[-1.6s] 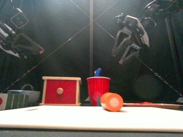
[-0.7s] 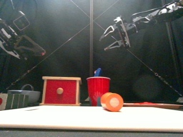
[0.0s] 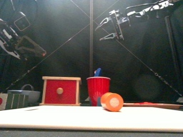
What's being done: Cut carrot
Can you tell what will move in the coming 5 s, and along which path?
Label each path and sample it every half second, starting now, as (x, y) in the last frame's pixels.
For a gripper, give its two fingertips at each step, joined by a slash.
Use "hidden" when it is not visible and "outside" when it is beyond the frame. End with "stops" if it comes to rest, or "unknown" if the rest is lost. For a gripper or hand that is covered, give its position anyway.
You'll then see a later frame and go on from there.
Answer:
left gripper: (46, 53)/(44, 55) (45, 53)/(43, 56) (45, 54)/(43, 57) (44, 57)/(42, 59) (45, 56)/(43, 59) (45, 56)/(43, 59) (45, 57)/(43, 60) (44, 59)/(42, 61) (44, 59)/(42, 62) (43, 60)/(41, 63) (42, 62)/(40, 65)
right gripper: (96, 30)/(100, 40) (94, 26)/(99, 37) (95, 19)/(99, 31) (102, 0)/(104, 11) (103, 0)/(105, 9) (98, 16)/(103, 28) (97, 21)/(101, 33) (94, 28)/(99, 38) (94, 48)/(100, 57) (94, 65)/(101, 72) (93, 71)/(101, 75)

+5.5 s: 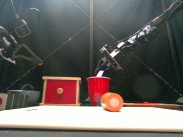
red plastic knife: (97, 87) (96, 72) (94, 55) (90, 46) (86, 43) (84, 42) (84, 42) (84, 44) (83, 44) (82, 42) (80, 39)
blue plastic utensil: (96, 87) (93, 84) (94, 80) (101, 82) (104, 84) stops
left gripper: (42, 62)/(40, 65) (42, 62)/(40, 65) (45, 59)/(43, 61) (55, 47)/(54, 52) (67, 46)/(67, 52) (77, 49)/(76, 54) (81, 51)/(80, 53) (81, 53)/(80, 54) (80, 54)/(79, 55) (78, 52)/(77, 53) (77, 50)/(76, 51)
right gripper: (95, 73)/(97, 74) (94, 60)/(96, 60) (94, 42)/(96, 43) (92, 33)/(93, 34) (89, 30)/(90, 31) (86, 28)/(88, 30) (85, 28)/(87, 29) (87, 28)/(88, 29) (88, 27)/(91, 36) (98, 22)/(100, 37) (110, 28)/(113, 44)

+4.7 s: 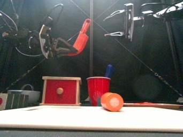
red plastic knife: (81, 40) (80, 39) (80, 39) (80, 39) (79, 40) (79, 40) (79, 40) (79, 41) (78, 42) stops
left gripper: (77, 51)/(76, 52) (77, 49)/(76, 50) (77, 49)/(76, 50) (76, 50)/(75, 51) (76, 50)/(75, 51) (75, 51)/(74, 52) (75, 51)/(74, 52) (75, 52)/(74, 53) (75, 53)/(73, 53) (74, 53)/(73, 54) (73, 54)/(72, 55)
right gripper: (104, 20)/(105, 35) (114, 33)/(117, 49) (130, 49)/(135, 60) (132, 56)/(140, 69) (132, 57)/(140, 72) (126, 49)/(132, 65) (121, 63)/(129, 74) (118, 73)/(126, 82) (117, 81)/(126, 90) (114, 78)/(121, 88) (111, 60)/(115, 74)

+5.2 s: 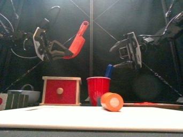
red plastic knife: (77, 43) (77, 43) (77, 42) (77, 42) (78, 46) (80, 53) (83, 62) (85, 70) (85, 74) (85, 78) (85, 79)
left gripper: (73, 54)/(72, 55) (73, 54)/(72, 55) (73, 53)/(72, 54) (73, 53)/(72, 54) (70, 58)/(69, 59) (67, 66)/(66, 67) (67, 75)/(66, 76) (67, 83)/(66, 83) (66, 86)/(65, 86) (64, 90)/(63, 89) (64, 90)/(63, 90)
right gripper: (110, 51)/(113, 66) (110, 49)/(113, 60) (111, 49)/(115, 57) (110, 38)/(113, 46) (109, 23)/(112, 35) (109, 23)/(112, 37) (110, 38)/(112, 51) (110, 48)/(113, 60) (110, 53)/(114, 64) (110, 58)/(115, 67) (109, 55)/(113, 65)

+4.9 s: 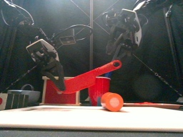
red plastic knife: (85, 79) (85, 79) (85, 79) (85, 79) (86, 79) (93, 78) (101, 78) (107, 79) (112, 83) (113, 87) (116, 97)
orange toy carrot piece: (113, 102) (113, 102) (113, 102) (113, 102) (113, 102) (113, 102) (113, 102) (113, 102) (113, 102) (113, 102) (119, 102)
left gripper: (64, 90)/(63, 90) (64, 90)/(63, 90) (64, 90)/(63, 90) (64, 90)/(63, 90) (65, 91)/(64, 90) (71, 87)/(70, 87) (78, 84)/(76, 84) (83, 82)/(82, 82) (87, 85)/(86, 86) (89, 90)/(87, 90) (91, 99)/(89, 99)
right gripper: (108, 54)/(113, 63) (116, 60)/(116, 71) (112, 65)/(113, 74) (112, 70)/(113, 71) (113, 70)/(113, 72) (120, 72)/(120, 73) (131, 74)/(131, 75) (139, 79)/(138, 80) (144, 83)/(143, 84) (146, 86)/(144, 86) (150, 101)/(148, 101)

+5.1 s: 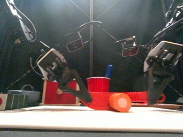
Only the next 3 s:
red plastic knife: (117, 100) (118, 100) (116, 97) (111, 79) (121, 70) (149, 76) (166, 82)
left gripper: (91, 102)/(90, 102) (91, 102)/(90, 102) (89, 102)/(87, 102) (92, 82)/(90, 83) (87, 63)/(85, 67) (76, 55)/(77, 59) (72, 56)/(73, 61)
right gripper: (152, 104)/(150, 104) (155, 105)/(153, 104) (153, 97)/(151, 98) (145, 81)/(143, 82) (155, 72)/(152, 73) (176, 72)/(175, 73) (182, 76)/(182, 77)

